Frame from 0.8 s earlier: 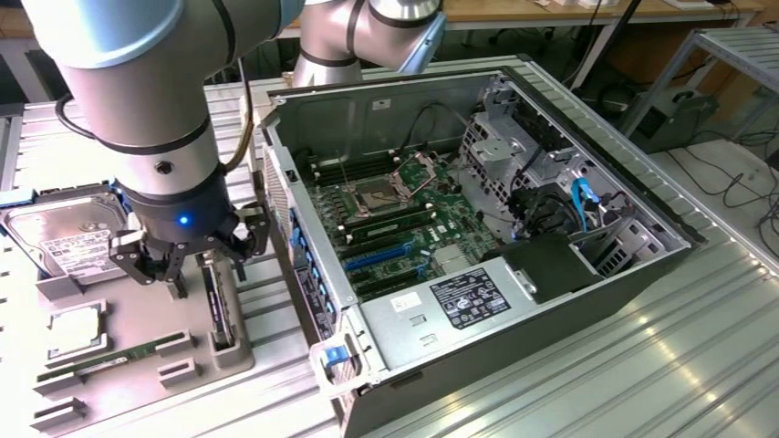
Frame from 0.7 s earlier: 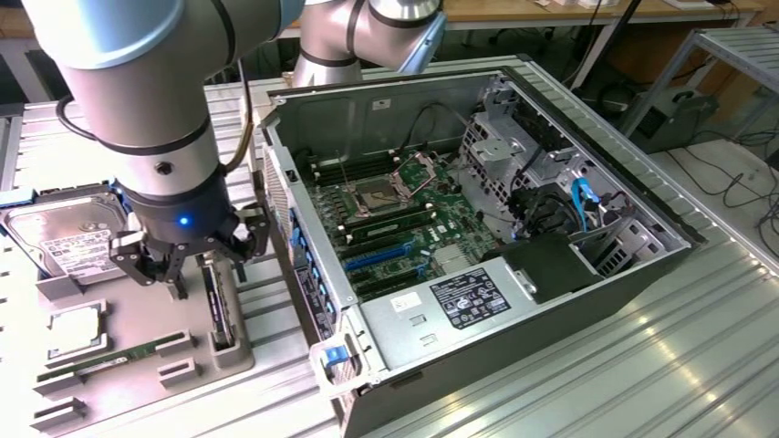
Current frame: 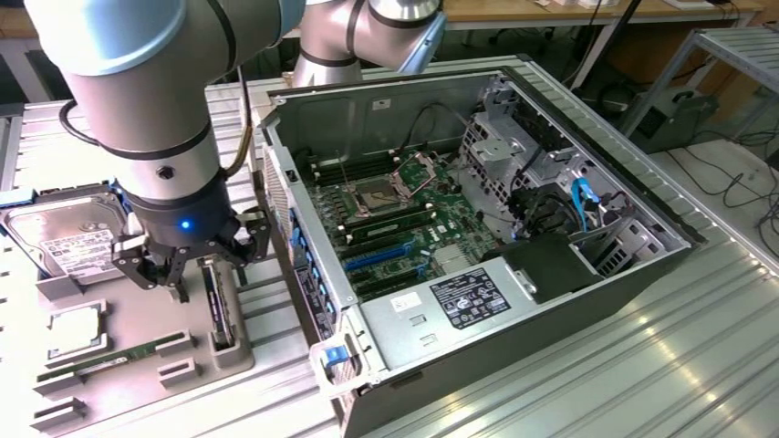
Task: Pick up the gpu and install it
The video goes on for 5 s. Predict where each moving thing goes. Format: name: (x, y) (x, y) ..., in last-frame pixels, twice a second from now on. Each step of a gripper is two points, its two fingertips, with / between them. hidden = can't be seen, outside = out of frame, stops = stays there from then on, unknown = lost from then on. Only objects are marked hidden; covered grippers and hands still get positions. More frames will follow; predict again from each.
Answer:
gripper: (240, 281)/(189, 296) (241, 285)/(190, 299) (242, 288)/(191, 302) (242, 289)/(192, 304) (242, 289)/(192, 304) (242, 290)/(192, 304) (239, 292)/(197, 304) (234, 295)/(203, 304) stops

